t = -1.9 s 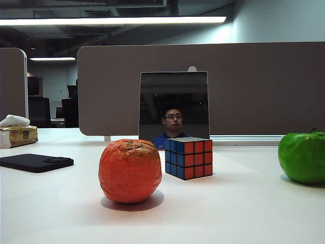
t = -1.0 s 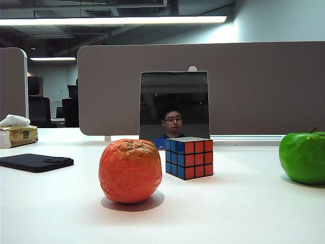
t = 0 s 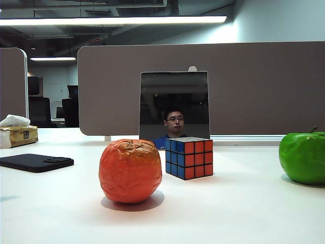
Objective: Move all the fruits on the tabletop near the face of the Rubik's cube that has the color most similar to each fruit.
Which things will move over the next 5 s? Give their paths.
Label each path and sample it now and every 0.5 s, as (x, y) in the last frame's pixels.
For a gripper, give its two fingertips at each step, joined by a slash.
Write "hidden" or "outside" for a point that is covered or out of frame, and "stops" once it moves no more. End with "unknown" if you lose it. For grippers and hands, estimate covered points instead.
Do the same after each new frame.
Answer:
green apple: (309, 158) (309, 158) (309, 158) (309, 158) (309, 158) (309, 158) (299, 156) (289, 155) (274, 154) (264, 153) (250, 152)
robot's left gripper: outside (88, 19)/(88, 19) (102, 31)/(102, 31) (113, 18)/(113, 18) (111, 30)/(111, 30) (111, 30)/(111, 30) (111, 31)/(111, 31) (111, 32)/(111, 32) (111, 33)/(111, 33) (109, 37)/(109, 37) (109, 38)/(109, 38)
robot's right gripper: outside outside outside outside outside outside outside (324, 158)/(324, 158) (305, 155)/(305, 155) (298, 164)/(298, 164) (284, 166)/(284, 166)

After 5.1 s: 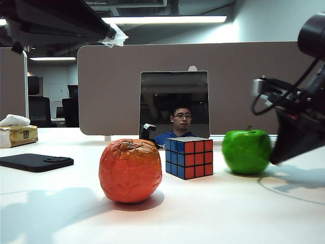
green apple: (247, 152) (239, 151) (238, 151) (235, 151) (233, 151) (229, 151) (224, 150) (220, 150) stops
robot's left gripper: (109, 38)/(109, 38) (109, 39)/(109, 39) (109, 39)/(109, 39) (109, 33)/(109, 33) (95, 29)/(95, 29) (96, 34)/(96, 34) (96, 32)/(96, 32) (96, 33)/(96, 33) (82, 92)/(82, 92) (73, 155)/(73, 155) (69, 176)/(69, 176)
robot's right gripper: (274, 160)/(274, 160) (267, 155)/(267, 155) (268, 148)/(268, 148) (263, 151)/(263, 151) (260, 152)/(260, 152) (257, 151)/(257, 151) (249, 156)/(249, 156) (246, 147)/(246, 147) (269, 114)/(269, 114) (297, 85)/(297, 85) (310, 83)/(310, 83)

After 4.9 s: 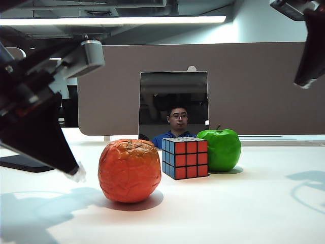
wrinkled red-orange fruit: (130, 171) (131, 171) (163, 167) (176, 166) (188, 165) (216, 159) (230, 156) (230, 156) (227, 156) (221, 157) (199, 158)
robot's left gripper: (70, 173)/(70, 173) (86, 183)/(86, 183) (119, 170)/(119, 170) (132, 162)/(132, 162) (146, 171)/(146, 171) (167, 166)/(167, 166) (197, 128)/(197, 128) (168, 117)/(168, 117) (150, 112)/(150, 112) (147, 112)/(147, 112) (147, 112)/(147, 112)
robot's right gripper: (302, 82)/(302, 82) outside outside outside outside outside (318, 115)/(318, 115) (269, 140)/(269, 140) (254, 142)/(254, 142) (246, 139)/(246, 139) (235, 155)/(235, 155)

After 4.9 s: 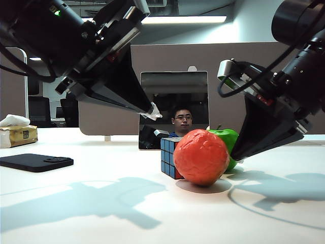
wrinkled red-orange fruit: (201, 158) (191, 160) (191, 162) (198, 163) (198, 161) (200, 160) stops
robot's left gripper: (148, 112)/(148, 112) (147, 113)/(147, 113) (140, 142)/(140, 142) (161, 145)/(161, 145) (190, 160)/(190, 160) (204, 169)/(204, 169) (200, 134)/(200, 134) (84, 16)/(84, 16) (21, 24)/(21, 24) outside outside
robot's right gripper: (235, 155)/(235, 155) (235, 152)/(235, 152) (253, 100)/(253, 100) (316, 50)/(316, 50) outside outside outside outside outside outside outside

